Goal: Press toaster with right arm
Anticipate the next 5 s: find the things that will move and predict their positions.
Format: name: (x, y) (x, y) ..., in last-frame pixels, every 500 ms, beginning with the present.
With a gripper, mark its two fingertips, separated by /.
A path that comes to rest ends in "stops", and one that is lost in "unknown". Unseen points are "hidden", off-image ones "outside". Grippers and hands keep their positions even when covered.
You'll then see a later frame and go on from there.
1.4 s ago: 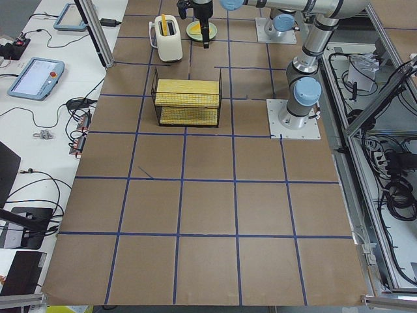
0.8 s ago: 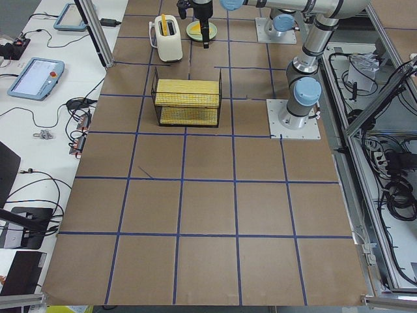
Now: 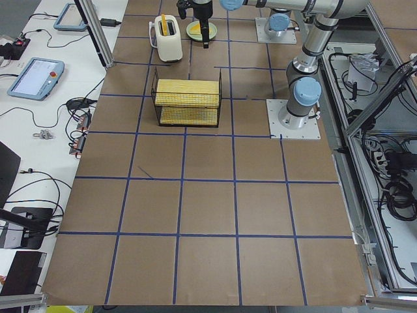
robot's right gripper: outside outside (172, 6)/(172, 6) (167, 10)/(167, 10) (166, 12)/(166, 12) (164, 12)/(164, 12) (164, 13)/(164, 13) (165, 16)/(165, 16) (165, 21)/(165, 21) (165, 23)/(165, 23) (162, 18)/(162, 18)

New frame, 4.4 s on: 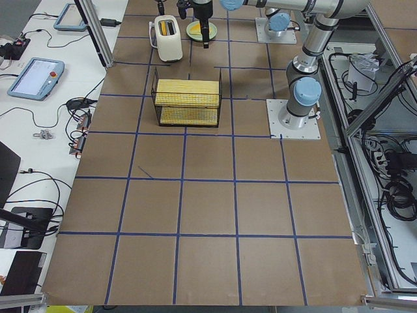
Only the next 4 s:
robot's right gripper: (165, 23)/(165, 23) (163, 20)/(163, 20) outside outside outside outside outside stops

